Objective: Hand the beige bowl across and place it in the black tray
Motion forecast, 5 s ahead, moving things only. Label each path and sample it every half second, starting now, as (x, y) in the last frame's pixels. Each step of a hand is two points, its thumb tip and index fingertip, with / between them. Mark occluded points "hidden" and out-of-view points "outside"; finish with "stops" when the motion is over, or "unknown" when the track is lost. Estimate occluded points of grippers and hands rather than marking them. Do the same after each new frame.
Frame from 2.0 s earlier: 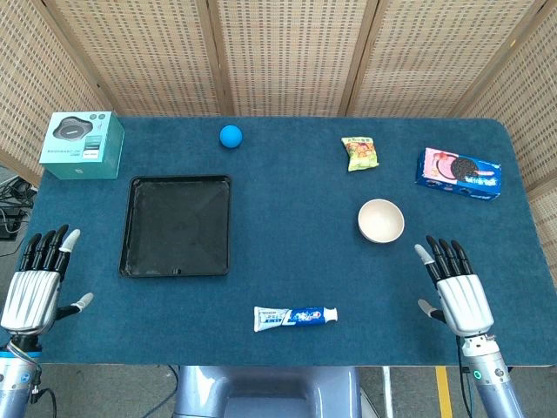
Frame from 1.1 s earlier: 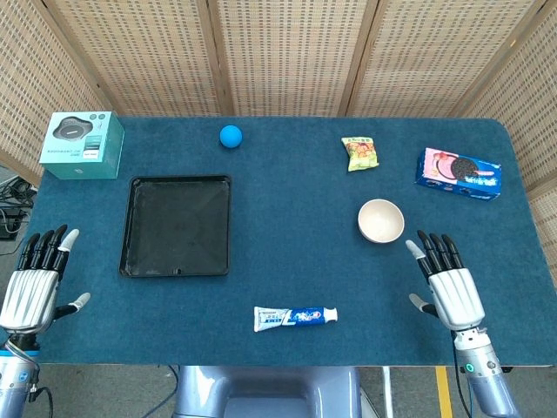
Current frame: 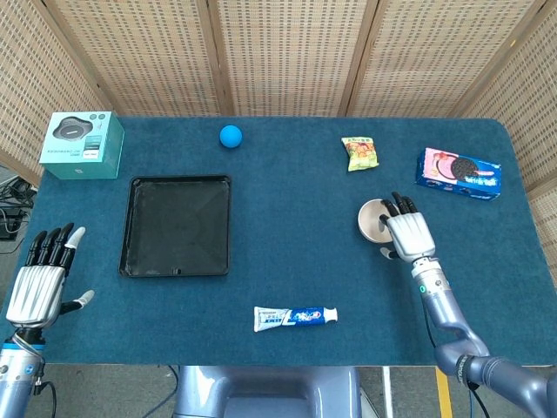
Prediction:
beige bowl: (381, 220) (382, 219) (382, 214) (372, 212) (350, 211) (302, 212) (280, 218) (275, 226) (270, 226) stops
left robot hand: (92, 292)/(83, 229) (94, 292)/(87, 229) (96, 292)/(89, 229) (96, 292)/(89, 229) (94, 290)/(85, 227) (90, 289)/(78, 225) (88, 287)/(76, 224) (90, 288)/(78, 224) (89, 288)/(77, 225) (94, 290)/(86, 227) (107, 290)/(104, 229)
right robot hand: (381, 249)/(381, 226) (383, 244)/(383, 223) (382, 238)/(382, 219) (375, 237)/(373, 218) (353, 236)/(350, 216) (306, 239)/(301, 219) (283, 243)/(277, 225) (285, 251)/(274, 228) (307, 250)/(284, 202) (380, 261)/(369, 208) (423, 286)/(422, 230)

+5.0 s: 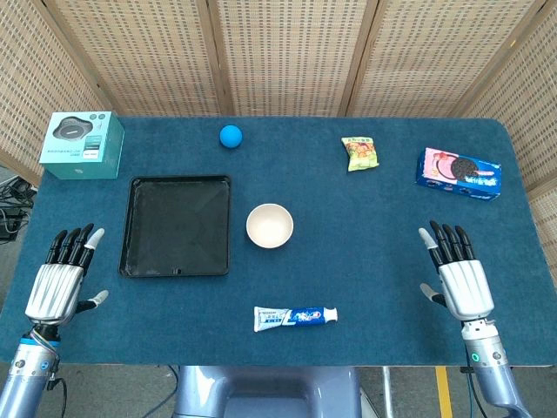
beige bowl: (270, 226) (270, 226) (270, 226) (270, 226) (270, 226) (269, 225) (262, 221) (229, 205) (184, 219) (178, 223) (176, 223)
left robot hand: (106, 292)/(103, 230) (143, 266)/(146, 217) (199, 247)/(211, 219) (235, 250)/(251, 225) (250, 251)/(265, 228) (252, 247)/(265, 227) (245, 244)/(258, 224) (214, 232)/(225, 209) (172, 246)/(181, 224) (166, 250)/(175, 228) (159, 245)/(169, 214)
right robot hand: (422, 286)/(420, 230) (431, 285)/(435, 228) (433, 283)/(438, 225) (435, 281)/(443, 223) (440, 279)/(451, 219) (440, 278)/(453, 219) (440, 278)/(453, 219) (440, 279)/(454, 219) (435, 281)/(446, 222) stops

